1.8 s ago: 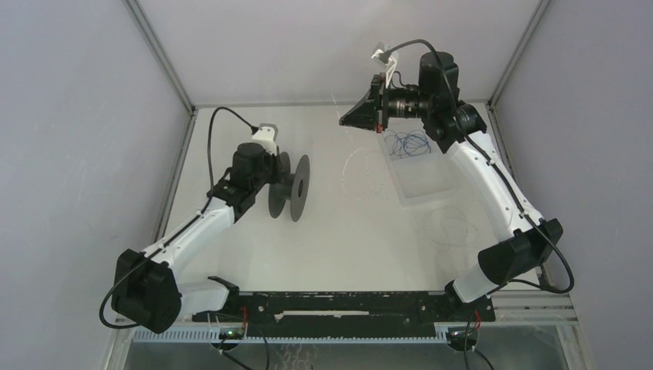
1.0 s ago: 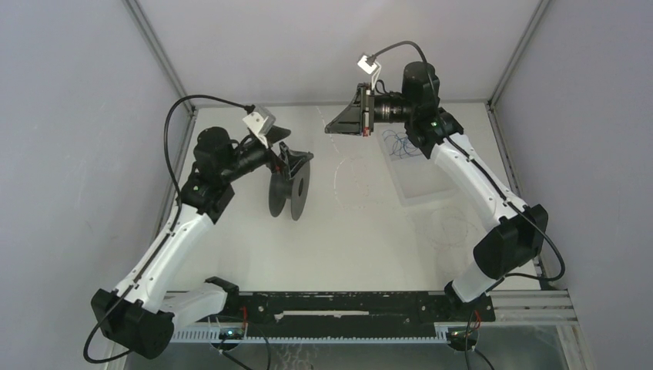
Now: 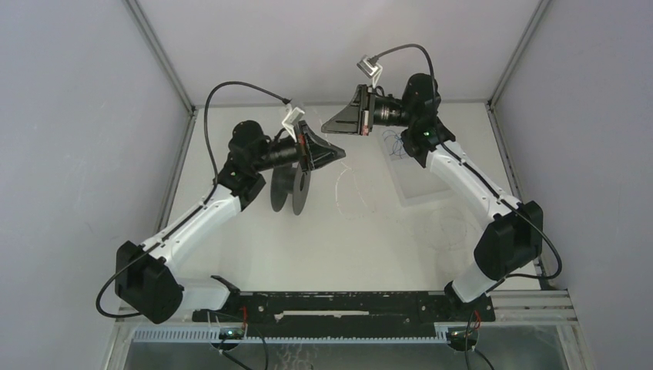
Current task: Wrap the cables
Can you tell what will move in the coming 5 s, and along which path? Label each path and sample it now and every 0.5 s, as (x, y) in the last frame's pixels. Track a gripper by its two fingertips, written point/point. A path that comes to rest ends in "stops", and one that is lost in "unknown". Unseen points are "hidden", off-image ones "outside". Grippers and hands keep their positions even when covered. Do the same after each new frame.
dark grey spool: (291, 182) (292, 176) (294, 172) (296, 166) (297, 160) (299, 153) (302, 145) (305, 136) (308, 126) (312, 114) (315, 105)
thin white and red cable: (348, 174) (319, 141) (313, 142) (309, 138) (309, 135) (306, 122) (321, 162) (339, 181) (341, 185) (354, 183) (365, 173)
robot's left gripper: (345, 152)/(345, 152) (303, 108)/(303, 108) (292, 101)/(292, 101) (290, 102)/(290, 102) (288, 101)/(288, 101) (199, 69)/(199, 69) (272, 84)/(272, 84) (312, 103)/(312, 103) (317, 110)/(317, 110) (282, 95)/(299, 92) (275, 86)/(298, 85)
robot's right gripper: (322, 128)/(322, 128) (361, 159)/(369, 151) (342, 195)/(346, 184) (355, 178)/(361, 164) (334, 188)/(334, 188) (427, 170)/(427, 170) (382, 175)/(392, 156) (331, 159)/(337, 141) (322, 155)/(323, 151) (347, 140)/(347, 140) (362, 140)/(362, 140)

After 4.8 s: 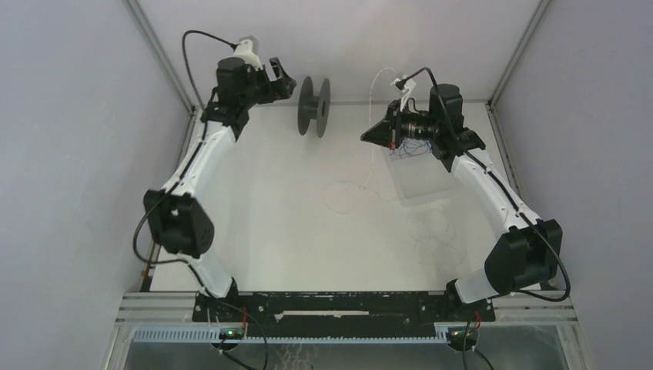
dark grey spool: (314, 106) (315, 103) (314, 104) (304, 118) (288, 142) (287, 165) (287, 180) stops
thin white and red cable: (364, 172) (366, 174) (367, 176) (368, 177) (364, 177) (347, 204) (332, 224) (327, 225) (323, 228) stops
robot's left gripper: (270, 87)/(294, 83) (282, 88)/(302, 88) (297, 84)/(310, 86) (304, 90)/(304, 90) (268, 134)/(268, 134) (270, 165)/(270, 165) (273, 169)/(273, 169) (273, 168)/(273, 168) (273, 168)/(273, 168) (274, 168)/(274, 168) (272, 163)/(276, 164)
robot's right gripper: (360, 137)/(360, 137) (364, 142)/(364, 142) (364, 144)/(364, 144) (364, 146)/(364, 146) (346, 163)/(346, 163) (314, 204)/(314, 204) (306, 211)/(306, 211) (295, 197)/(295, 197) (287, 190)/(287, 190) (284, 191)/(284, 191) (283, 198)/(283, 198)

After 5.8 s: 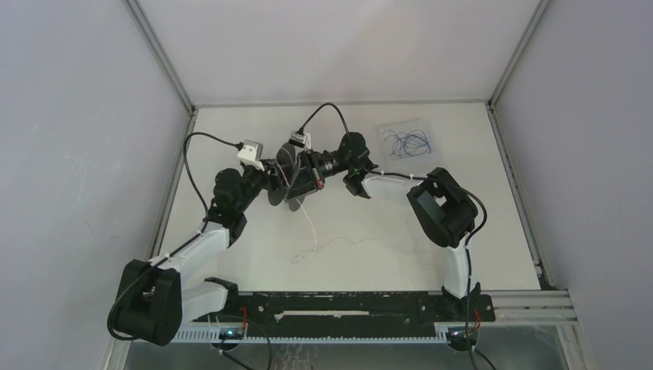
dark grey spool: (289, 177) (291, 178) (293, 180) (294, 179) (295, 179) (295, 176) (296, 173) (297, 169) (298, 166) (292, 159) (286, 152)
thin white and red cable: (321, 231) (321, 231) (321, 231) (321, 232) (320, 232) (324, 226) (328, 221) (340, 201) (352, 181) (343, 192) (335, 203)
robot's left gripper: (275, 160)/(290, 165) (283, 165)/(287, 166) (281, 164)/(290, 168) (278, 163)/(294, 169) (281, 157)/(296, 162) (289, 159)/(289, 159) (282, 158)/(282, 158) (280, 153)/(280, 153) (284, 144)/(284, 144) (278, 132)/(278, 132) (264, 133)/(264, 133)
robot's right gripper: (283, 200)/(283, 200) (284, 199)/(284, 199) (284, 199)/(284, 199) (282, 202)/(282, 202) (282, 203)/(282, 203) (285, 200)/(285, 200) (305, 179)/(305, 179) (342, 142)/(342, 142) (342, 152)/(342, 152) (327, 167)/(327, 167) (316, 183)/(316, 183)

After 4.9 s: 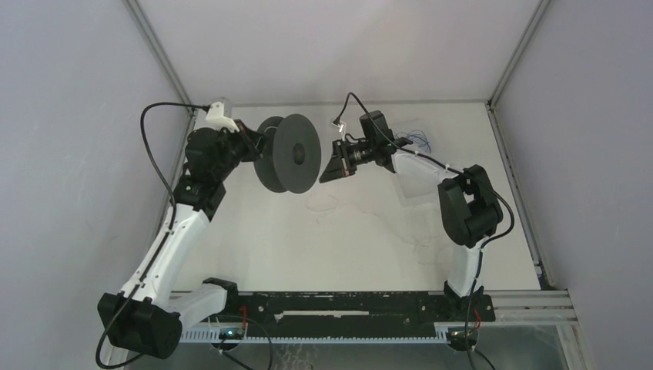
dark grey spool: (288, 153) (277, 151) (265, 149) (264, 149) (257, 144) (260, 150) (264, 151) (267, 152) (262, 145) (258, 142) (273, 159)
thin white and red cable: (336, 201) (327, 210) (317, 219) (311, 221) (319, 212) (336, 191) (339, 192) (340, 195) (334, 204) (315, 216) (330, 188)
robot's left gripper: (267, 134)/(267, 134) (250, 131)/(250, 131) (246, 132)/(246, 132) (246, 130)/(246, 130) (238, 127)/(238, 127) (242, 131)/(242, 131) (246, 132)/(246, 132) (248, 132)/(248, 132) (241, 127)/(241, 127) (239, 122)/(239, 122) (264, 137)/(264, 137)
robot's right gripper: (319, 181)/(319, 181) (305, 194)/(305, 194) (292, 207)/(292, 207) (286, 211)/(286, 211) (277, 212)/(277, 212) (313, 168)/(316, 168) (319, 181)/(329, 180) (315, 182)/(319, 181) (318, 193)/(318, 193) (297, 206)/(297, 206) (306, 150)/(306, 150)

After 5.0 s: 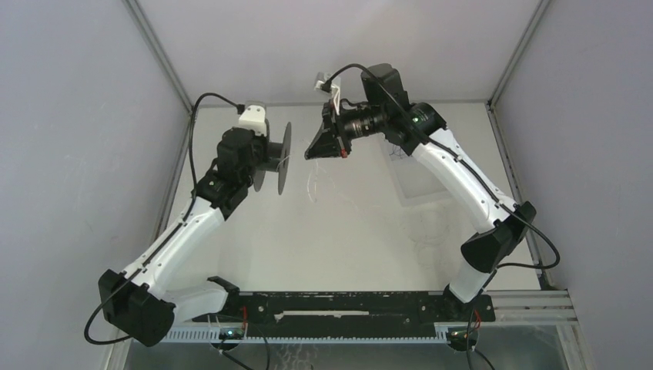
dark grey spool: (271, 158) (287, 166) (296, 173) (297, 174) (291, 167) (285, 158) (283, 151) (272, 144) (259, 136) (266, 146) (276, 156)
thin white and red cable: (329, 189) (344, 178) (351, 177) (354, 185) (357, 183) (354, 178) (345, 177) (340, 204) (344, 226) (362, 221) (356, 207)
robot's left gripper: (261, 136)/(261, 136) (281, 144)/(281, 144) (290, 150)/(290, 150) (288, 150)/(288, 150) (281, 143)/(281, 143) (268, 132)/(268, 132) (267, 128)/(267, 128) (253, 125)/(253, 125) (239, 119)/(239, 119) (251, 128)/(251, 128) (265, 134)/(265, 134)
robot's right gripper: (306, 155)/(306, 155) (317, 131)/(317, 131) (329, 131)/(329, 131) (337, 156)/(337, 156) (346, 169)/(351, 167) (351, 177)/(357, 174) (330, 192)/(335, 187) (327, 209)/(327, 209) (312, 255)/(312, 255) (318, 205)/(318, 205) (331, 149)/(331, 149)

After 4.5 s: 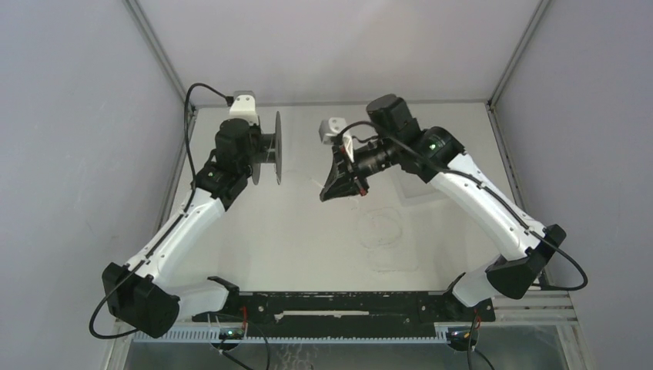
dark grey spool: (267, 147) (276, 157) (292, 164) (291, 163) (290, 161) (286, 154) (278, 143) (269, 141) (265, 142) (268, 149) (271, 153)
thin white and red cable: (364, 220) (355, 206) (341, 191) (341, 195) (342, 200) (342, 205) (341, 209) (339, 210) (338, 207) (338, 197) (338, 194)
robot's left gripper: (253, 128)/(253, 128) (267, 135)/(267, 135) (286, 142)/(286, 142) (295, 150)/(295, 150) (292, 152)/(292, 152) (270, 128)/(270, 128) (254, 124)/(254, 124) (246, 125)/(246, 125) (246, 129)/(246, 129) (249, 130)/(249, 130) (254, 136)/(254, 136)
robot's right gripper: (320, 197)/(320, 197) (332, 143)/(332, 143) (341, 103)/(341, 103) (357, 93)/(357, 93) (360, 126)/(360, 126) (341, 162)/(341, 162) (311, 193)/(311, 193) (295, 211)/(295, 211) (285, 199)/(285, 199) (315, 159)/(317, 156) (331, 155)/(338, 152)

